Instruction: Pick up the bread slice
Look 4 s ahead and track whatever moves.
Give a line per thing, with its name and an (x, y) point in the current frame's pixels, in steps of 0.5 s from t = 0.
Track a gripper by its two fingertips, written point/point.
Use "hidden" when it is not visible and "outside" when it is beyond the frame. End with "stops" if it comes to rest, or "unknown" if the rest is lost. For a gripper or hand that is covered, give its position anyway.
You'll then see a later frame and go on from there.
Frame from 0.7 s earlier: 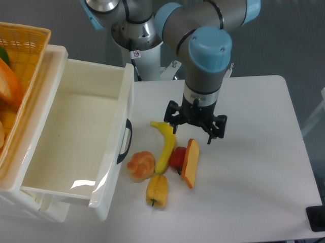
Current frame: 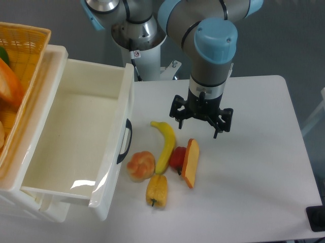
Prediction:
gripper: (214, 135)/(182, 126) (216, 135)/(184, 127) (215, 143)/(185, 135) (208, 152)/(180, 143) (204, 161)/(177, 151) (201, 165)/(175, 155) (188, 162)/(188, 162) (193, 163)/(193, 163) (193, 151)/(193, 151)

